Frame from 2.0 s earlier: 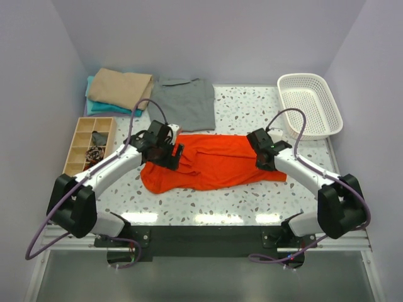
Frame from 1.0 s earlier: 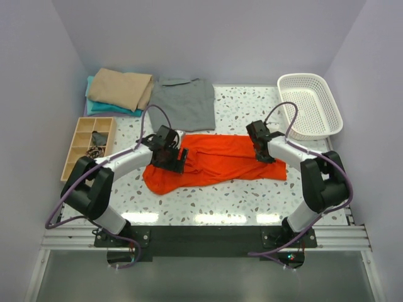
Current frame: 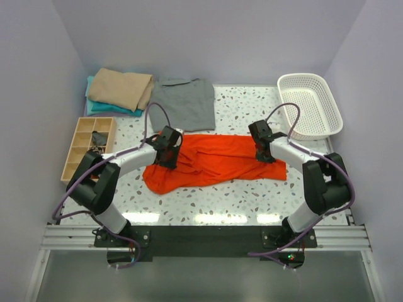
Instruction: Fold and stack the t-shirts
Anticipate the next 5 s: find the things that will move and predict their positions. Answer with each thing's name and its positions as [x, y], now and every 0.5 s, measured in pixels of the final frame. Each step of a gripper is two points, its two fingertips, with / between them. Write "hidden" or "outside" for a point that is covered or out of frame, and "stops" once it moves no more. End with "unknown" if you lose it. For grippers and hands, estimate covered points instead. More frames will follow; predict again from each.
orange t-shirt: [211, 161] [212, 160] [213, 159] [213, 159] [213, 159] [219, 170] [225, 181] [226, 185] [228, 189] stops
robot's left gripper: [171, 166]/[174, 167] [165, 147]/[166, 148] [155, 145]/[166, 148] [160, 140]/[177, 144] [173, 153]/[189, 155] [178, 144]/[193, 146] [211, 148]/[225, 155] [234, 152]/[246, 161] [236, 147]/[248, 157] [214, 128]/[229, 135] [212, 136]/[226, 142]
robot's right gripper: [265, 160]/[267, 161] [271, 163]/[272, 164] [273, 165]/[277, 166] [262, 149]/[272, 150] [255, 150]/[264, 150] [255, 171]/[262, 172] [234, 204]/[241, 204] [222, 225]/[230, 221] [217, 200]/[231, 194] [250, 158]/[266, 159] [246, 146]/[258, 149]

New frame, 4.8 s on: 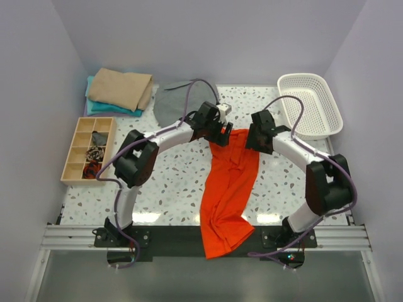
grey t-shirt: [184, 104] [185, 104] [187, 106] [191, 107] [191, 107] [181, 107] [175, 106] [174, 106] [174, 106] [174, 106] [169, 106]
robot's left gripper: [214, 136]/[228, 143] [212, 132]/[226, 138] [216, 125]/[228, 130] [201, 101]/[216, 107] [191, 111]/[205, 114] [167, 103]/[182, 107] [150, 97]/[166, 101] [175, 83]/[193, 89] [191, 119]/[206, 122] [195, 118]/[210, 121] [173, 115]/[190, 120]
robot's right gripper: [249, 148]/[262, 151] [244, 143]/[256, 146] [243, 139]/[254, 141] [241, 112]/[254, 114] [238, 120]/[250, 122] [237, 124]/[249, 126] [242, 129]/[254, 130] [255, 132]/[267, 136] [250, 135]/[260, 140] [249, 131]/[259, 135] [249, 125]/[260, 129]

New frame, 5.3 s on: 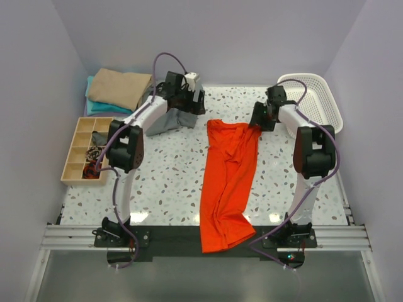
orange t-shirt: [229, 184] [229, 185] [229, 178] [231, 166] [231, 164] [231, 164] [231, 163] [227, 158] stops
robot's left gripper: [190, 108]/[205, 113] [206, 126]/[219, 129] [211, 113]/[224, 116] [199, 93]/[213, 95] [207, 98]/[221, 101] [223, 108]/[235, 112] [221, 119]/[234, 122] [213, 112]/[226, 116] [208, 94]/[225, 99] [156, 108]/[176, 105] [160, 108]/[179, 105]
robot's right gripper: [250, 127]/[260, 130] [252, 128]/[255, 129] [251, 111]/[251, 111] [249, 103]/[253, 104] [253, 98]/[264, 100] [245, 117]/[254, 120] [244, 131]/[252, 133] [243, 125]/[251, 128] [224, 107]/[233, 107] [219, 122]/[229, 119] [223, 114]/[227, 112]

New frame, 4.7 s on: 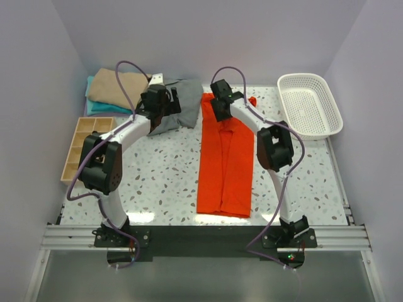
robot's left gripper: [157, 108]/[177, 105] [160, 108]/[180, 105] [162, 109]/[181, 106] [162, 109]/[181, 106] [164, 109]/[182, 107] [165, 110]/[183, 107] [167, 111]/[186, 109] [169, 113]/[187, 110] [169, 113]/[187, 111] [169, 113]/[187, 110] [187, 102]/[202, 102]
robot's right gripper: [222, 119]/[231, 115] [221, 116]/[229, 112] [220, 118]/[228, 114] [224, 122]/[225, 121] [234, 122]/[234, 122] [245, 131]/[250, 132] [239, 106]/[248, 108] [228, 113]/[236, 114] [230, 117]/[239, 117] [242, 116]/[252, 116] [254, 107]/[265, 108]

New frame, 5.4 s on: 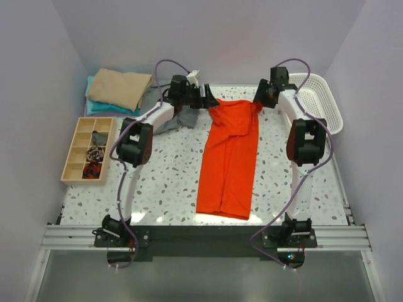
robot's left gripper: [206, 104]/[219, 104] [209, 108]/[221, 107] [211, 104]/[222, 103] [209, 94]/[221, 94] [201, 86]/[214, 89] [193, 85]/[208, 89] [200, 93]/[216, 98] [200, 137]/[215, 143] [209, 175]/[223, 183] [209, 176]/[225, 185] [206, 177]/[222, 186]
robot's right gripper: [254, 102]/[263, 105] [248, 106]/[256, 109] [249, 102]/[258, 106] [250, 98]/[250, 98] [246, 98]/[249, 98] [255, 89]/[264, 89] [254, 101]/[263, 102] [242, 135]/[251, 136] [236, 174]/[244, 174] [236, 183]/[245, 183] [247, 186]/[258, 186]

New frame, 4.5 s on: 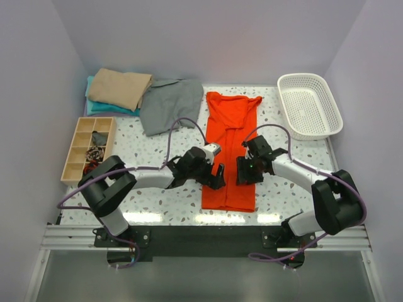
orange t-shirt: [229, 152] [229, 152] [225, 156] [221, 160] [220, 161] [221, 160] [221, 157] [222, 149] [223, 147] [223, 145] [223, 143]
robot's left gripper: [209, 176]/[225, 185] [206, 177]/[222, 186] [199, 180]/[215, 189] [184, 187]/[202, 194] [179, 201]/[196, 206] [186, 209]/[195, 211] [188, 211]/[188, 211] [197, 184]/[197, 184] [203, 151]/[203, 151] [188, 142]/[206, 146] [202, 146]/[216, 151]
robot's right gripper: [237, 183]/[246, 183] [248, 186]/[258, 186] [252, 185]/[263, 186] [243, 200]/[253, 201] [239, 210]/[249, 212] [230, 219]/[237, 220] [233, 212]/[233, 212] [234, 192]/[234, 192] [240, 172]/[241, 172] [236, 153]/[245, 153] [230, 161]/[238, 161]

